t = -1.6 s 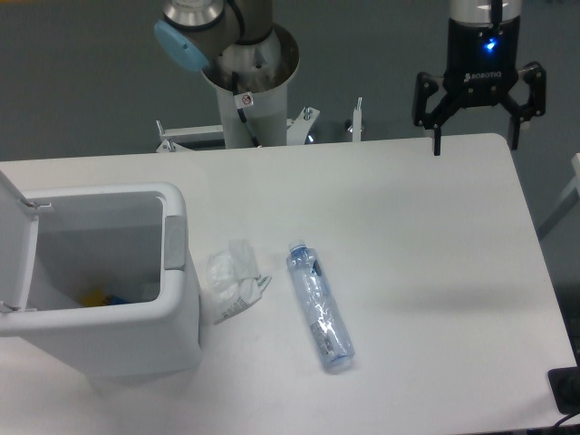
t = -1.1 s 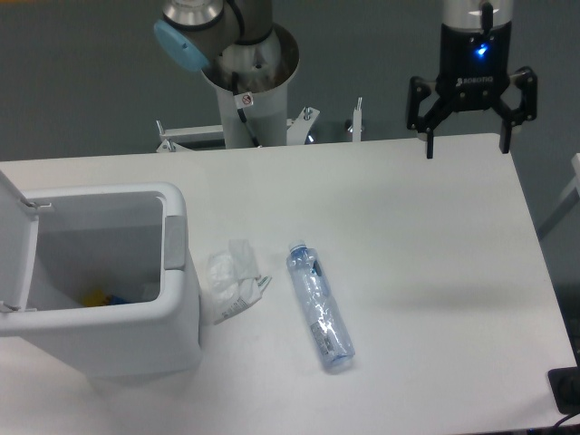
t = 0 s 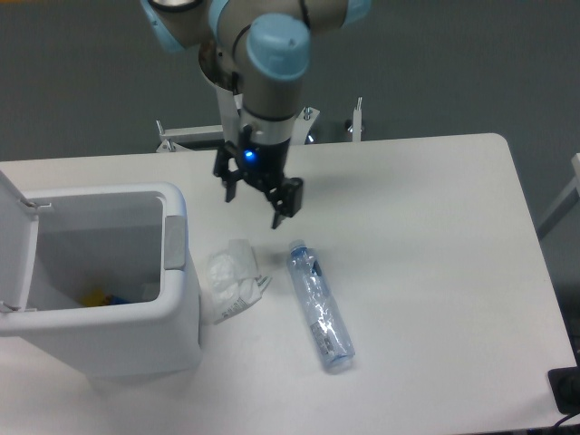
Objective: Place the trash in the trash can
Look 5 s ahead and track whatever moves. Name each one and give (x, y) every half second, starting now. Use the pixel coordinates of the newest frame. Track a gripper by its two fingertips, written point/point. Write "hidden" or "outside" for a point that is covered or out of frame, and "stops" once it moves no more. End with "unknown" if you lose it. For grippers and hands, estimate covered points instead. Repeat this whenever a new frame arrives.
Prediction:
crumpled white plastic wrapper: (236, 281) (236, 281) (243, 282) (274, 285) (305, 287) (288, 268) (194, 229) (87, 239) (131, 286) (130, 295) (130, 295)
gripper: (282, 224)/(239, 200) (244, 254)/(205, 228) (251, 264)/(221, 246) (244, 257)/(244, 257) (280, 253)/(280, 253) (348, 233)/(348, 233) (209, 163)/(209, 163) (99, 182)/(99, 182) (137, 194)/(62, 169) (298, 208)/(230, 203) (399, 278)/(346, 294)

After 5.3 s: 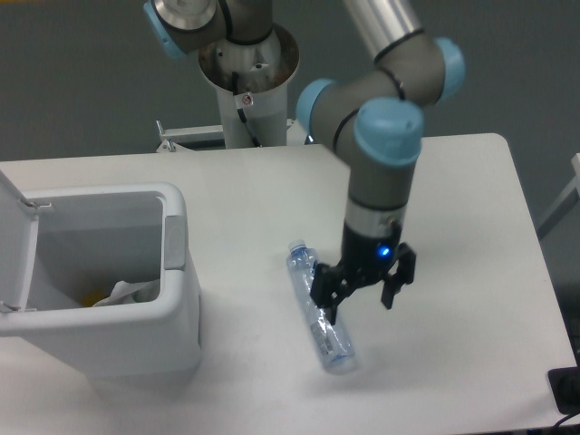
clear plastic bottle: (321, 307) (321, 307) (321, 307) (321, 307) (321, 307) (330, 306) (338, 307) (257, 295) (177, 284) (96, 272) (92, 266)
gripper: (390, 303)/(339, 319) (357, 325)/(306, 333) (358, 341)/(308, 347) (356, 343)/(307, 349) (355, 344)/(316, 350) (351, 344)/(318, 349) (362, 348)/(327, 353) (386, 389)/(337, 398) (291, 331)/(225, 330) (115, 334)/(49, 323) (88, 296)/outside

